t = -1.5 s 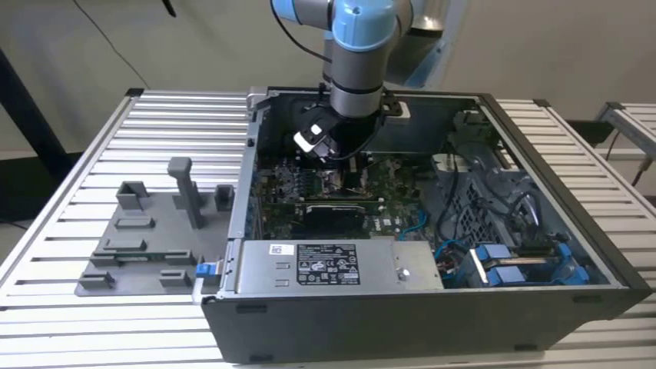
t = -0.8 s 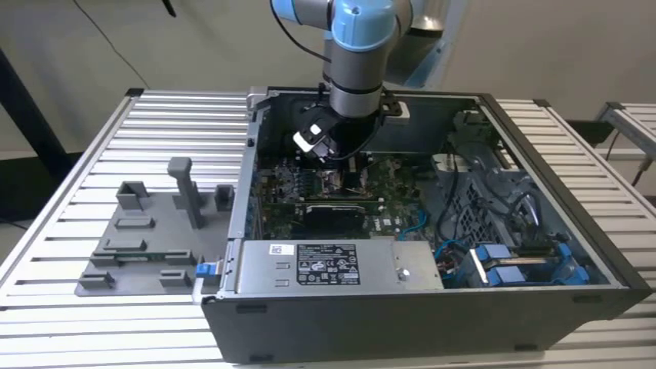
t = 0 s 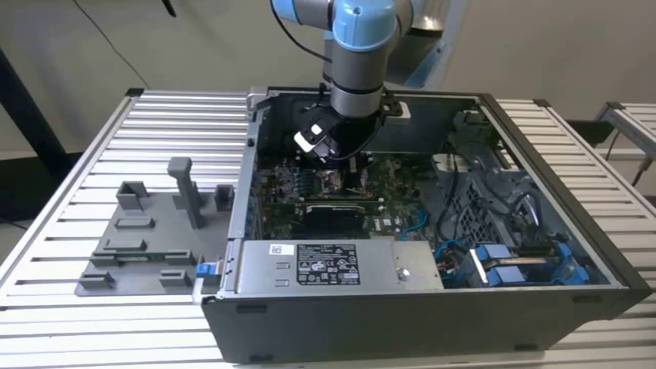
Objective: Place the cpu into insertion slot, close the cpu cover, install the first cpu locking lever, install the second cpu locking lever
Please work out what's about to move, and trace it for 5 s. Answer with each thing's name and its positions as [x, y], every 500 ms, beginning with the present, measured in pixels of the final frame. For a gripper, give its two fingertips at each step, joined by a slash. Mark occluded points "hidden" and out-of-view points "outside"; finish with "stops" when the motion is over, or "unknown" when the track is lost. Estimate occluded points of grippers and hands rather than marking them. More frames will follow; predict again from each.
gripper: [346, 194]/[344, 177] [346, 194]/[344, 177] [346, 194]/[344, 177] [346, 194]/[344, 177] [347, 195]/[343, 175] [347, 195]/[344, 172] [348, 190]/[344, 167] [349, 182]/[345, 160] [350, 173]/[346, 150] [351, 166]/[347, 144] [350, 164]/[347, 147]

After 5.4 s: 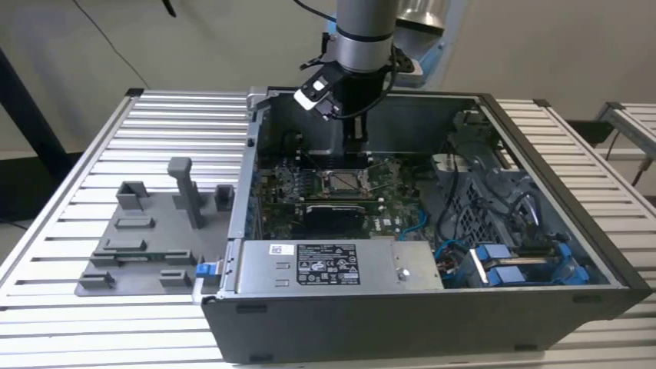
gripper: [350, 163]/[348, 150] [349, 158]/[348, 155] [349, 157]/[349, 156] [349, 157]/[349, 156] [354, 157]/[354, 156] [361, 157]/[361, 156] [370, 156]/[370, 156] [380, 156]/[380, 156] [389, 156]/[389, 156] [398, 156]/[398, 156] [405, 156]/[405, 156]

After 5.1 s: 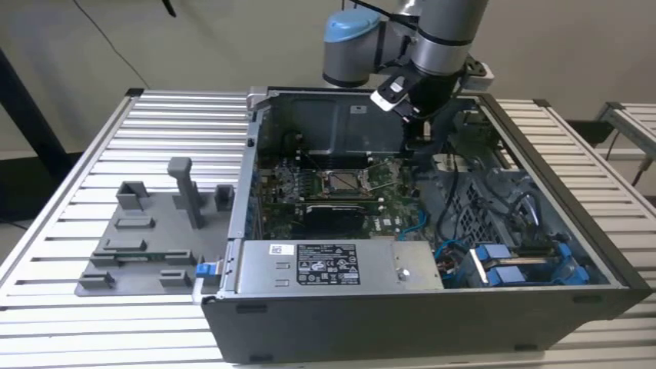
gripper: [406, 156]/[406, 156] [408, 157]/[408, 156] [409, 160]/[409, 159] [409, 164]/[409, 163] [408, 167]/[408, 167] [407, 171]/[407, 171] [406, 174]/[406, 174] [405, 175]/[405, 175] [401, 175]/[401, 175] [398, 175]/[397, 174] [397, 171]/[397, 171]

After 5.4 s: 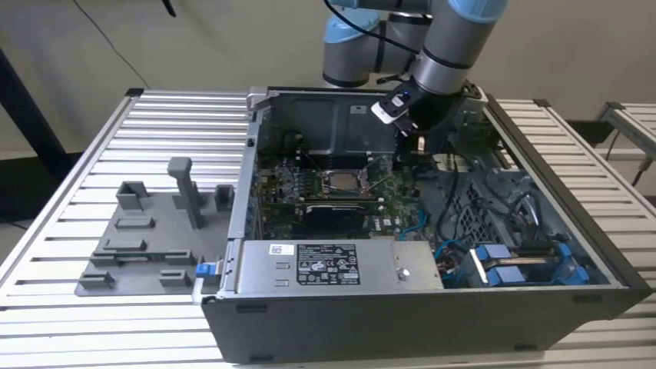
metal CPU socket cover: [377, 172] [375, 171] [373, 170] [371, 169] [368, 169] [366, 168] [361, 168] [354, 170] [349, 176] [345, 181] [345, 181]
gripper: [397, 168]/[397, 168] [395, 167]/[395, 166] [390, 166]/[390, 166] [386, 166]/[386, 166] [381, 166]/[381, 166] [377, 166]/[377, 166] [372, 166]/[372, 166] [369, 166]/[369, 166] [364, 166]/[364, 166] [360, 166]/[360, 166] [354, 166]/[354, 166]

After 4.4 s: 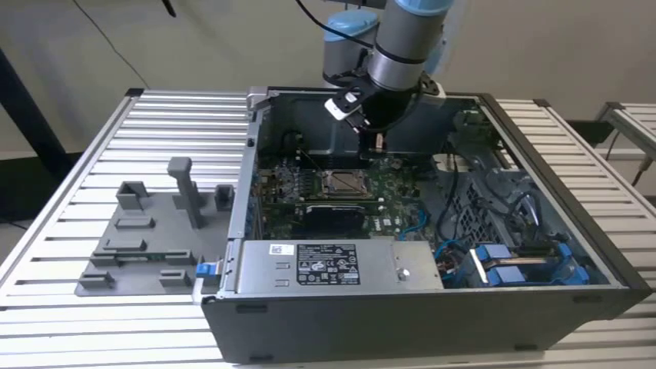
gripper: [361, 166]/[361, 166] [355, 166]/[355, 166] [349, 166]/[349, 166] [344, 165]/[344, 165] [341, 164]/[341, 164] [341, 164]/[341, 164] [341, 165]/[341, 164] [341, 165]/[341, 164] [341, 163]/[341, 163] [340, 156]/[340, 155] [336, 151]/[336, 151]

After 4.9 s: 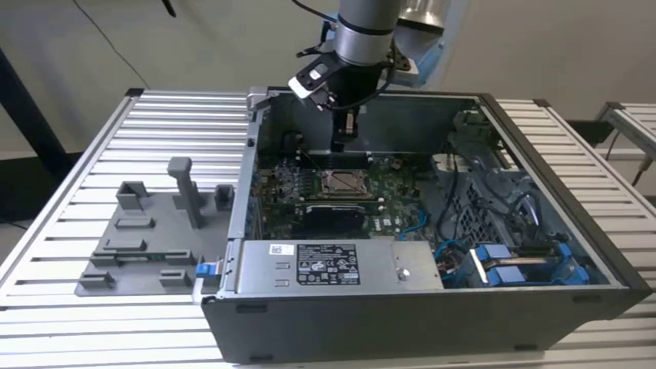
gripper: [337, 152]/[337, 152] [329, 151]/[329, 151] [318, 151]/[318, 151] [310, 150]/[310, 150] [306, 150]/[306, 150] [304, 151]/[304, 151] [304, 150]/[304, 150] [302, 148]/[302, 148] [297, 149]/[297, 149] [294, 151]/[294, 150] [290, 151]/[290, 150]

